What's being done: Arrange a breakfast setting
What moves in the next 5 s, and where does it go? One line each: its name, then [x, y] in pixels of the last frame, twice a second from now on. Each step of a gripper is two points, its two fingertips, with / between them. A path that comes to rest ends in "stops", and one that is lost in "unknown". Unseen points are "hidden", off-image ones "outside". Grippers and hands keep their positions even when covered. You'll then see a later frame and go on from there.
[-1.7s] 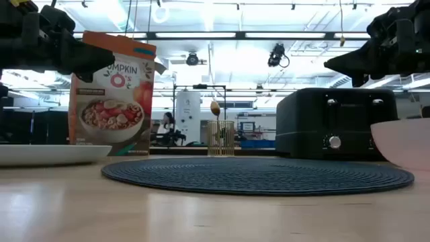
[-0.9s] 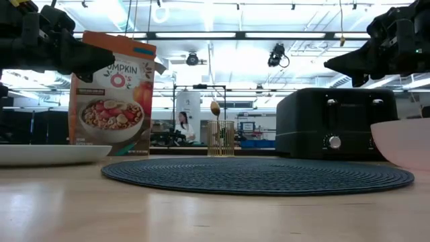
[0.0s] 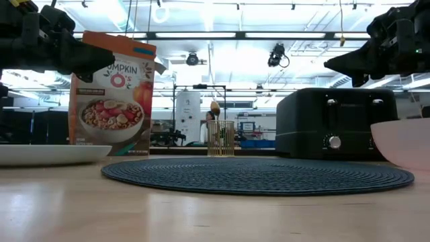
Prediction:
robot's left gripper: [116, 60]/[111, 55] [116, 60]/[111, 55] [116, 58]/[112, 53] [115, 37]/[110, 30] [129, 7]/[127, 2] [147, 4]/[147, 4] outside outside [132, 24]/[137, 24] [116, 38]/[121, 39] [117, 62]/[123, 63]
robot's right gripper: [325, 64]/[324, 66] [325, 64]/[324, 66] [325, 64]/[324, 66] [325, 64]/[324, 66] [325, 48]/[324, 50] [327, 34]/[326, 35] [326, 36]/[325, 38] [327, 32]/[325, 40] [326, 33]/[324, 43] stops

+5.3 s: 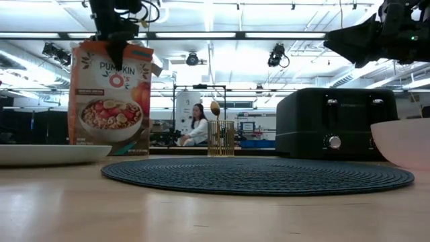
orange cereal box: [110, 98] [108, 87] [131, 82] [154, 76] [155, 79] [154, 88] [153, 92] stops
robot's left gripper: [115, 70]/[119, 70] [118, 56]/[118, 56] [132, 32]/[132, 32] [151, 29]/[151, 29] [155, 42]/[155, 42] [151, 55]/[151, 55] [153, 58]/[151, 57] [160, 35]/[156, 33] outside outside outside
robot's right gripper: [326, 36]/[324, 44] [326, 35]/[324, 43] [325, 37]/[324, 46] [325, 37]/[325, 45] [324, 40]/[323, 50] [324, 40]/[324, 50] [324, 40]/[324, 50] [324, 40]/[324, 50] [323, 43]/[324, 52] [329, 30]/[325, 44] [348, 37]/[345, 56]

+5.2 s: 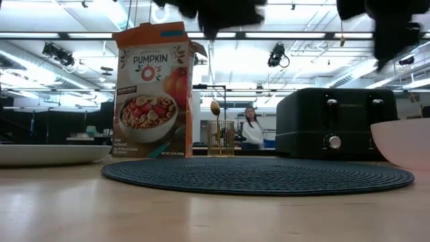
pink bowl: [422, 144] [422, 144] [422, 144] [368, 131] [314, 119] [259, 106] [258, 127] [255, 139] [250, 139] [246, 139] [243, 139]
robot's left gripper: [265, 23]/[265, 5] [241, 66]/[238, 42] [202, 30]/outside outside outside outside outside outside outside outside outside
robot's right gripper: [383, 65]/[387, 77] [425, 127]/[429, 124] outside outside [377, 56]/[375, 56] [326, 114]/[324, 114] [327, 131]/[326, 130] [302, 135]/[301, 135] [302, 138]/[290, 136] [324, 75]/[303, 75] [349, 60]/[334, 64]

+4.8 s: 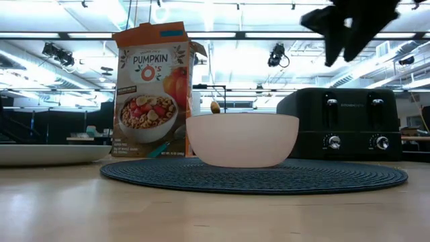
orange cereal box: [153, 92] [153, 92] [153, 92] [153, 92] [151, 92] [149, 91] [150, 89] [150, 83] [156, 59] [161, 44] [165, 34]
robot's left gripper: outside outside [158, 18]/[159, 13] [149, 53]/[148, 53] [133, 66]/[131, 65] [146, 52]/[140, 52] [155, 62]/[152, 62] [152, 62]/[152, 62] [158, 19]/[158, 19] outside outside
robot's right gripper: [346, 64]/[331, 66] [344, 60]/[330, 63] [308, 51]/[299, 53] [292, 52]/[284, 54] [284, 59]/[278, 60] [277, 61]/[272, 62] [268, 60]/[262, 62] [241, 60]/[241, 62] [222, 70]/[229, 76] [209, 74]/[218, 81] [198, 67]/[203, 77]

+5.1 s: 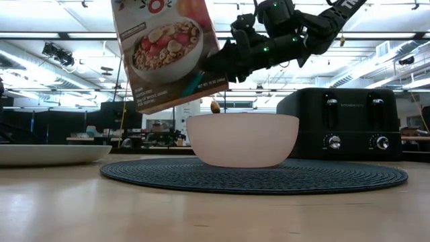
orange cereal box: [166, 32] [164, 20] [162, 8] [162, 3] [164, 3] [177, 2] [189, 1] hidden hidden hidden hidden
robot's right gripper: [198, 65]/[203, 75] [203, 55]/[206, 66] [201, 42]/[206, 55] [201, 35]/[204, 46] [201, 35]/[204, 45] [208, 27]/[210, 38] [225, 5]/[227, 17] outside outside outside outside

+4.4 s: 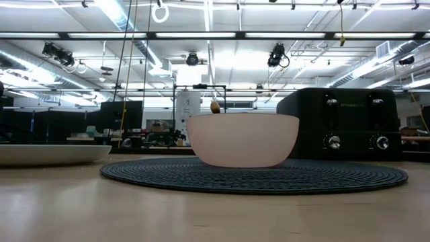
orange cereal box: hidden hidden [198, 0] [198, 0] [195, 0] hidden hidden [188, 0] hidden hidden hidden

